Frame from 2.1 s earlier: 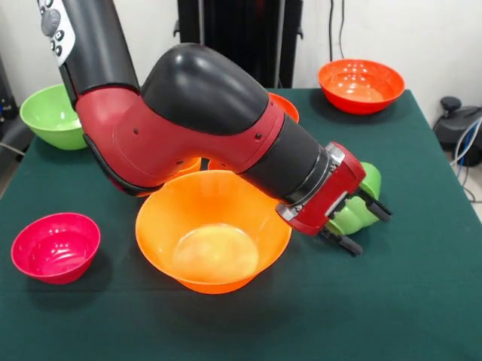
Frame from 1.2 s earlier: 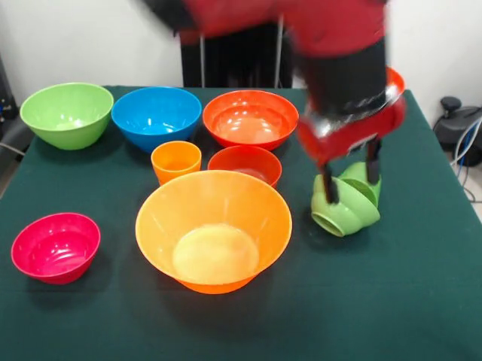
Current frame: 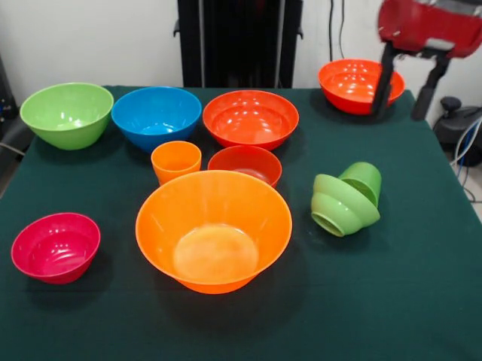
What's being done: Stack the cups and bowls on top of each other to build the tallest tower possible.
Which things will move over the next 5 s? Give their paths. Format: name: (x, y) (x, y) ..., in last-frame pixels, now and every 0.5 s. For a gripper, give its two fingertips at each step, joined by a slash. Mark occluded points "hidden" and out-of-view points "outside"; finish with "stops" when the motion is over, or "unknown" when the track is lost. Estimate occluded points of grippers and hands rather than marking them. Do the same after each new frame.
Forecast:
small green bowl: (343, 206) (343, 206) (343, 206) (345, 207) (349, 215) (343, 230) (335, 238) stops
green cup: (359, 187) (359, 187) (359, 187) (362, 188) (380, 195) (419, 200) (452, 199) (448, 199) hidden hidden hidden
gripper: (424, 116)/(394, 113) (347, 153)/(318, 149) (303, 177)/(277, 175) (306, 188)/(283, 188) (325, 175)/(300, 175) (341, 145)/(314, 144) (376, 142)/(349, 144) (398, 161)/(373, 164) (423, 195)/(399, 199) (425, 208)/(402, 213) (415, 208)/(392, 212)

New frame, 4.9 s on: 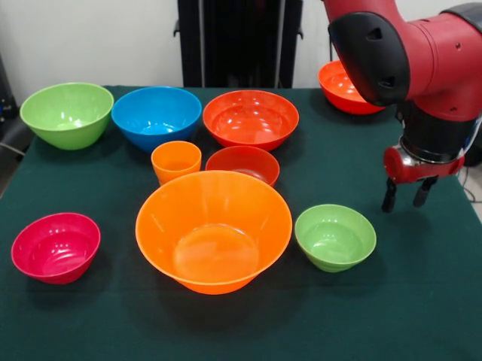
small green bowl: (335, 238) (335, 238) (335, 238) (335, 238) (336, 236) (337, 232) (342, 233) (349, 238) (350, 237) (351, 222) (355, 223)
gripper: (417, 208)/(394, 212) (411, 210)/(388, 214) (405, 211)/(376, 213) (383, 207)/(350, 207) (364, 230)/(329, 229) (352, 255)/(321, 255) (351, 260)/(322, 261) (361, 261)/(332, 262) (365, 261)/(335, 262) (371, 259)/(340, 261) (368, 237)/(336, 238)

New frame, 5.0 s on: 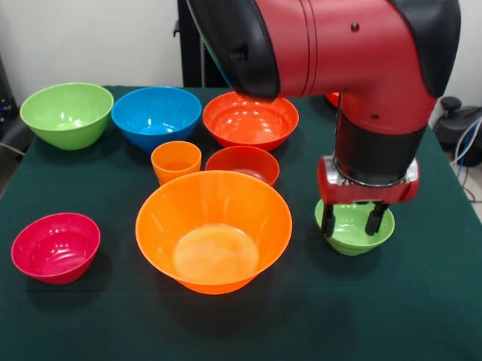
small green bowl: (355, 223) (355, 223) (355, 223) (355, 223) (355, 223) (355, 223) (354, 222) (353, 217) (352, 212) stops
gripper: (368, 239)/(336, 240) (392, 207)/(358, 209) (432, 149)/(401, 153) (444, 165)/(417, 169) (417, 183)/(392, 186) (400, 192)/(375, 194) (407, 236)/(379, 237) (390, 257)/(363, 258) (369, 258)/(344, 257) (416, 240)/(384, 240) (461, 210)/(422, 209)

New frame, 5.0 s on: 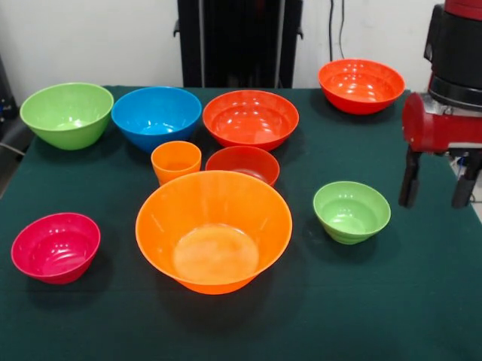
small green bowl: (352, 212) (352, 212) (352, 212) (352, 212) (352, 212) (352, 212) (352, 212) (352, 212) (349, 211) (330, 209) (313, 209)
gripper: (455, 209)/(416, 208) (411, 204)/(377, 202) (393, 200)/(361, 198) (380, 215)/(351, 214) (364, 217)/(337, 216) (365, 171)/(337, 169) (400, 145)/(369, 143) (436, 166)/(405, 165) (442, 203)/(414, 203) (394, 219)/(371, 218) (382, 224)/(357, 221)

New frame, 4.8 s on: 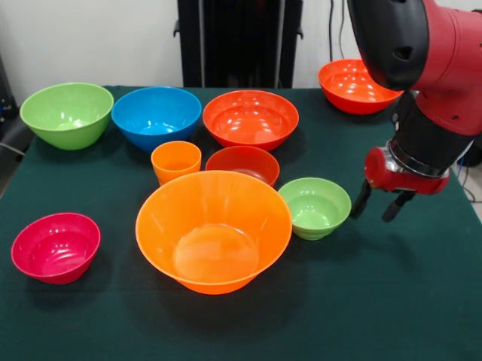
gripper: (384, 222)/(360, 220) (383, 223)/(357, 219) (402, 210)/(373, 205) (400, 197)/(366, 190) (366, 192)/(332, 184) (337, 189)/(305, 181) (335, 188)/(303, 181) (332, 199)/(303, 193) (322, 211)/(294, 206) (335, 216)/(308, 212) (346, 215)/(319, 211)

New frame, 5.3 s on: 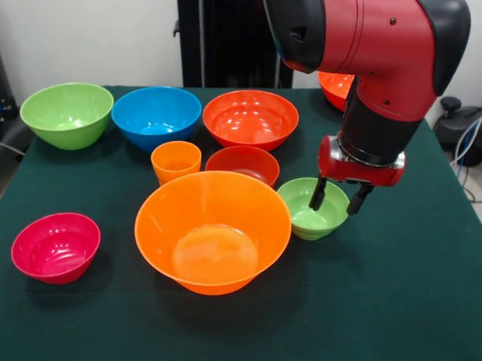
small green bowl: (313, 208) (312, 208) (312, 206) (311, 204) (312, 203) (312, 203) (310, 202) (309, 202) (305, 201) (291, 208) (280, 209)
large orange bowl: (213, 232) (213, 232) (213, 232) (213, 232) (213, 232) (213, 232) (213, 232) (213, 232) (212, 232) (197, 241) (187, 245)
gripper: (348, 215)/(321, 211) (348, 215)/(321, 211) (347, 216)/(320, 212) (345, 218)/(319, 215) (343, 220)/(317, 217) (344, 221)/(318, 218) (345, 222)/(319, 219) (350, 222)/(323, 219) (348, 222)/(322, 219) (323, 214)/(323, 214) (314, 211)/(314, 211)

